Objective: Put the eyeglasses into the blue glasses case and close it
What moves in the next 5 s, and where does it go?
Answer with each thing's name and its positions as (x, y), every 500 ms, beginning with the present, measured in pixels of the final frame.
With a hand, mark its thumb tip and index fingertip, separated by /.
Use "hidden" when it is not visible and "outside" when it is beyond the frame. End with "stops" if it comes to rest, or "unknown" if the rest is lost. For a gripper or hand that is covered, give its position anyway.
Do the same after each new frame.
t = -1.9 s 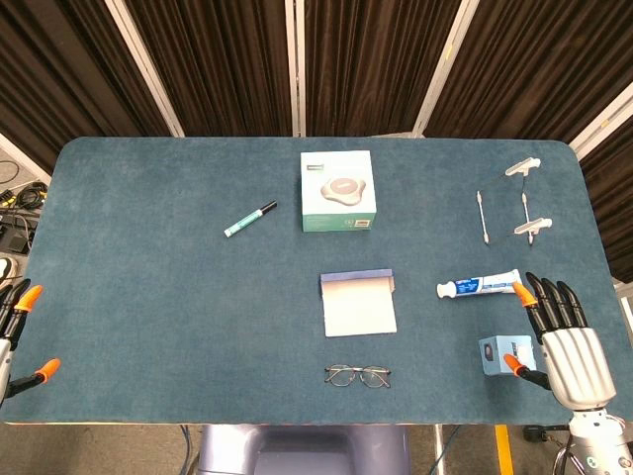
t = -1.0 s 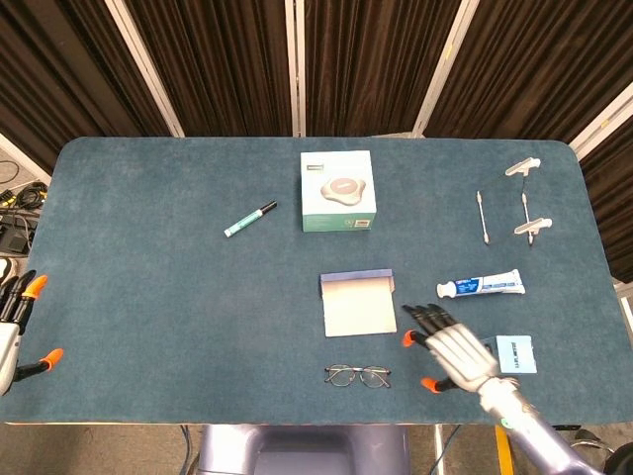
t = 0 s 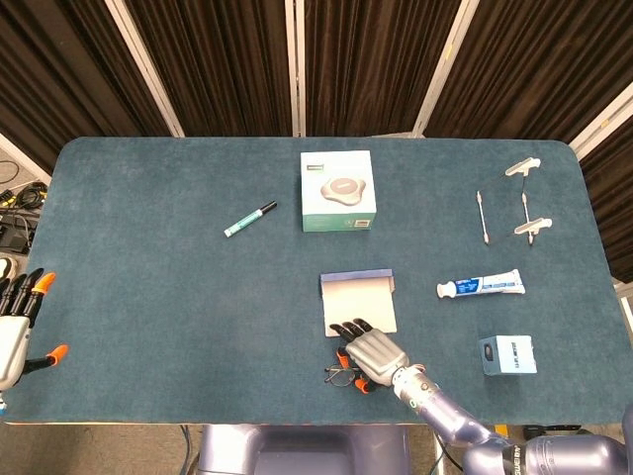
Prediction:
wire-frame eyeglasses: (358, 376) (357, 375) (357, 375) (357, 375) (357, 372) (360, 333) (358, 300) (356, 294) (355, 290) stops
right robot hand: (357, 382)/(346, 366) (358, 378)/(349, 362) (362, 378)/(354, 365) (361, 379)/(357, 370) (358, 373)/(357, 369) (361, 333)/(361, 330) (357, 305)/(356, 299) (358, 307)/(347, 267) (358, 304)/(341, 246) (360, 294)/(344, 238) (361, 289)/(342, 234)

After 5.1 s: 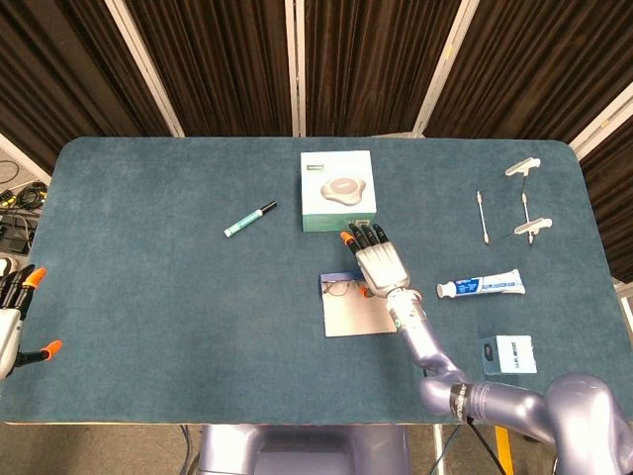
wire-frame eyeglasses: (355, 288) (355, 288) (355, 288) (355, 288) (355, 288) (353, 285) (352, 281) (349, 293) (350, 314) (347, 323) hidden
blue glasses case: (358, 303) (358, 303) (358, 303) (358, 303) (358, 302) (357, 299) (355, 292) (353, 297) (353, 314) (351, 324) (350, 324)
right robot hand: (361, 288)/(342, 234) (369, 330)/(341, 284) (367, 339)/(341, 303) (368, 336)/(343, 300) (368, 337)/(344, 304) (366, 332)/(347, 302) (362, 322)/(348, 299) (362, 315)/(351, 300) (365, 322)/(353, 310) (359, 326)/(346, 315) (356, 326)/(334, 302)

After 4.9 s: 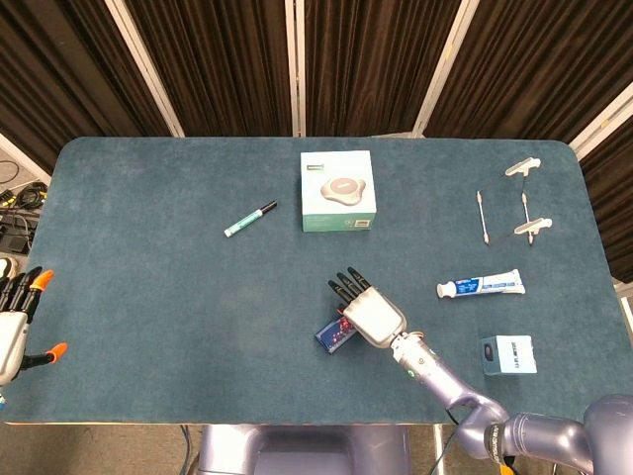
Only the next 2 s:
right robot hand: (356, 326)/(339, 311) (359, 330)/(320, 280) (370, 344)/(326, 297) (362, 342)/(332, 314) (365, 344)/(326, 305)

